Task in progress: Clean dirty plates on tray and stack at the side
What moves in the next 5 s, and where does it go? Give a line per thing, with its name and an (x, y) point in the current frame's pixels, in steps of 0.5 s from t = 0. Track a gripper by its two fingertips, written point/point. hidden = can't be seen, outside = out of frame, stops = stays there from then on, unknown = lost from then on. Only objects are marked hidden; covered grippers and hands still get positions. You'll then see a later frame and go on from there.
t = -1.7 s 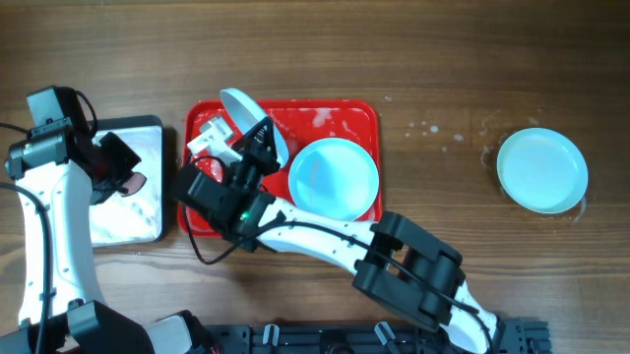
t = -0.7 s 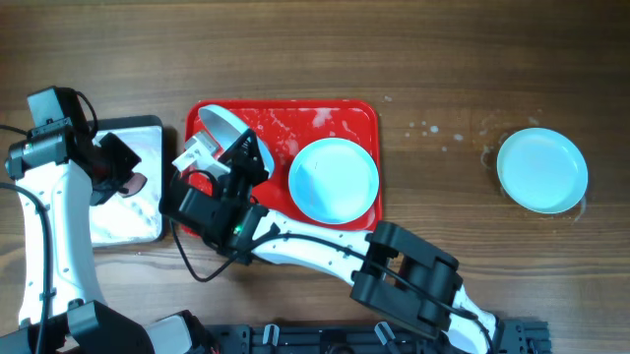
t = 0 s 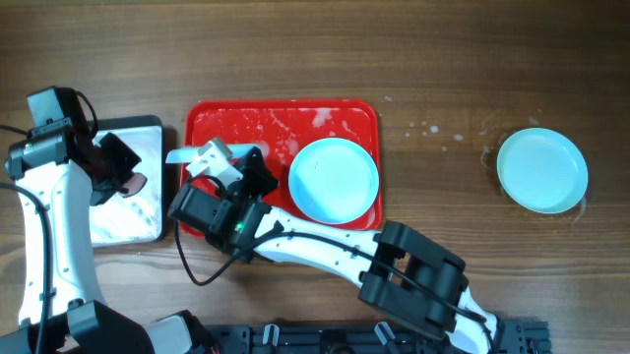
light blue plate: (216, 154) (242, 139) (261, 131) (307, 120) (409, 115) (511, 153) (547, 169) (542, 166) (539, 162) stops
pink sponge: (128, 179) (128, 179) (128, 179) (128, 179) (128, 179) (128, 179) (128, 179) (128, 179) (149, 167) (179, 151) (179, 151)
robot's left gripper: (125, 174)/(125, 174) (125, 174)/(125, 174) (125, 174)/(125, 174) (125, 174)/(125, 174) (125, 174)/(125, 174) (125, 174)/(125, 174) (126, 174)/(126, 174) (126, 174)/(126, 174) (134, 165)/(134, 165) (179, 149)/(179, 149) (179, 149)/(179, 148)
robot's right gripper: (255, 149)/(256, 149) (281, 117)/(282, 116) (290, 120)/(290, 120) (347, 100)/(348, 100) (476, 102)/(477, 102) (576, 173)/(576, 173) (566, 192)/(575, 222) (540, 153)/(557, 184) (344, 151)/(373, 158) (359, 178)/(376, 184) (354, 197)/(373, 203)

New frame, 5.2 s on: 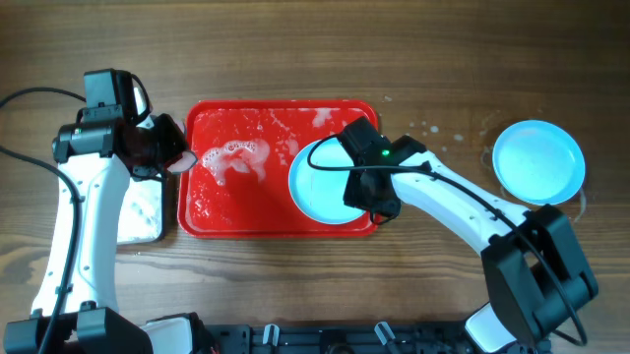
light blue plate: (334, 181) (319, 173) (299, 163) (297, 162) (292, 163) (285, 168) (282, 170) (281, 170) (280, 171) (278, 177) (277, 182)
pink sponge: (179, 151) (179, 151) (179, 151) (181, 149) (214, 136) (256, 140) (269, 162) (261, 171) (279, 158) (271, 171) (260, 195)
robot's left gripper: (179, 149)/(179, 149) (179, 149)/(179, 148) (179, 149)/(179, 148) (178, 148)/(179, 148) (205, 133)/(205, 133) (265, 142)/(265, 142) (275, 182)/(275, 182) (248, 169)/(248, 169) (300, 174)/(300, 174) (269, 169)/(269, 168) (263, 206)/(263, 206)
robot's right gripper: (355, 200)/(374, 206) (349, 196)/(359, 198) (319, 195)/(332, 195) (335, 156)/(357, 161) (333, 166)/(341, 167) (325, 176)/(325, 176) (324, 176)/(325, 176) (321, 176)/(321, 176) (323, 176)/(323, 176) (320, 178)/(321, 178) (318, 180)/(319, 180)

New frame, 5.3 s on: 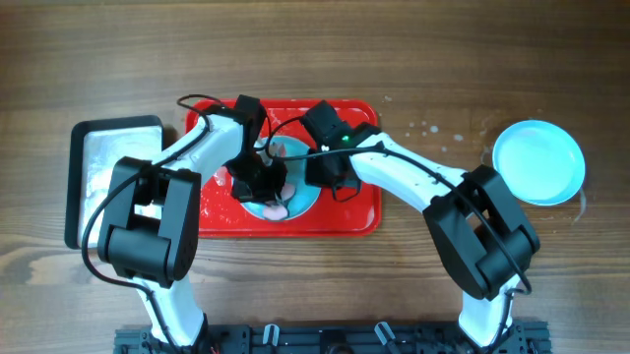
light blue plate: (279, 178) (281, 170) (279, 174) (278, 180) (279, 180) (280, 178) (280, 176) (279, 174) (276, 174) (285, 165) (305, 146)
pink sponge: (279, 200) (279, 159) (261, 160) (269, 186) (285, 189) (288, 181) (292, 172) (274, 173) (250, 176) (218, 165) (190, 147)
robot's left gripper: (281, 207)/(281, 207) (277, 136)/(277, 136) (242, 163)/(242, 163) (263, 203)/(263, 203) (308, 162)/(308, 162) (254, 166)/(255, 166) (286, 176)/(286, 176) (279, 159)/(279, 159) (228, 194)/(228, 194) (219, 154)/(220, 154) (192, 149)/(192, 148)
robot's right gripper: (320, 178)/(320, 179) (322, 174)/(323, 174) (319, 176)/(319, 176) (321, 177)/(321, 177) (326, 173)/(326, 173) (323, 174)/(323, 175) (323, 175)/(323, 175) (323, 175)/(323, 175) (309, 182)/(310, 182) (315, 174)/(316, 174) (364, 129)/(364, 129)

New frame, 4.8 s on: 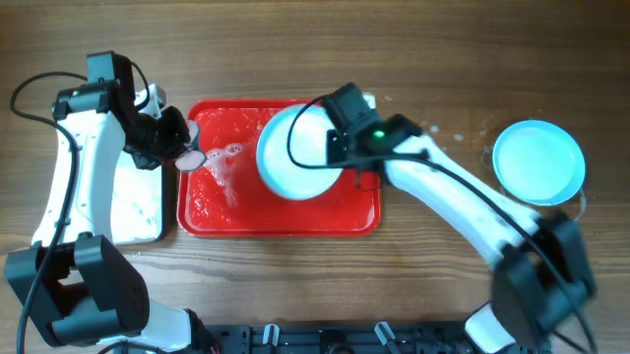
light blue plate: (300, 152) (313, 136) (329, 140) (324, 146) (309, 147) (386, 109) (528, 114) (551, 155) (546, 158) (541, 161) (538, 162)
pink sponge: (190, 147) (190, 147) (189, 143) (189, 141) (189, 141) (189, 141) (189, 141) (189, 139) (159, 152) (130, 165) (113, 193)
robot's left gripper: (191, 149)/(191, 149) (192, 148)/(192, 148) (191, 144)/(191, 144) (191, 142)/(191, 142) (191, 142)/(191, 142) (191, 142)/(191, 142) (191, 142)/(191, 142) (190, 140)/(191, 140) (190, 138)/(190, 138) (146, 154)/(147, 153) (98, 187)/(117, 168)
robot's right gripper: (342, 152)/(342, 152) (337, 120)/(337, 120) (332, 123)/(332, 123) (325, 125)/(325, 125) (319, 129)/(319, 129) (434, 99)/(435, 99) (574, 133)/(574, 133) (589, 185)/(589, 186) (568, 167)/(590, 211) (467, 128)/(505, 148) (362, 171)/(407, 167)

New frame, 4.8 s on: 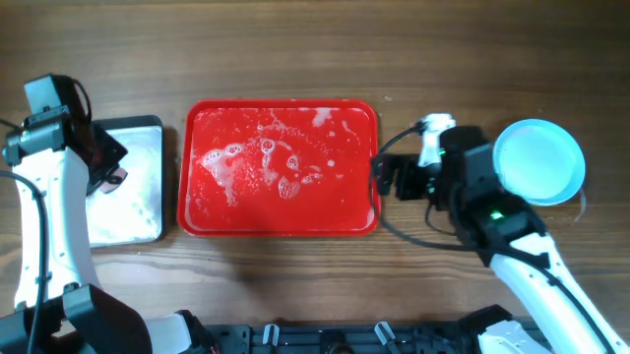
pink sponge: (110, 175) (116, 219) (116, 221) hidden hidden hidden hidden hidden hidden hidden hidden
robot's left gripper: (102, 169)/(104, 167) (93, 199)/(130, 162) (109, 185)/(148, 145) (105, 193)/(150, 158) stops
robot's right gripper: (373, 161)/(417, 159) (365, 171)/(410, 167) (395, 127)/(454, 114) (465, 137)/(539, 124) (447, 161)/(511, 148) (474, 136)/(541, 140) (460, 167)/(513, 167) (457, 174)/(510, 170) (450, 179)/(500, 178) stops

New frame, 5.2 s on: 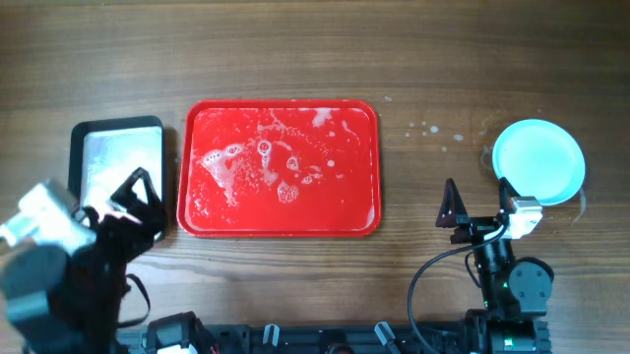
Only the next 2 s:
robot's left gripper: (95, 205)/(142, 172) (129, 185)/(176, 176) (136, 197)/(182, 183) stops

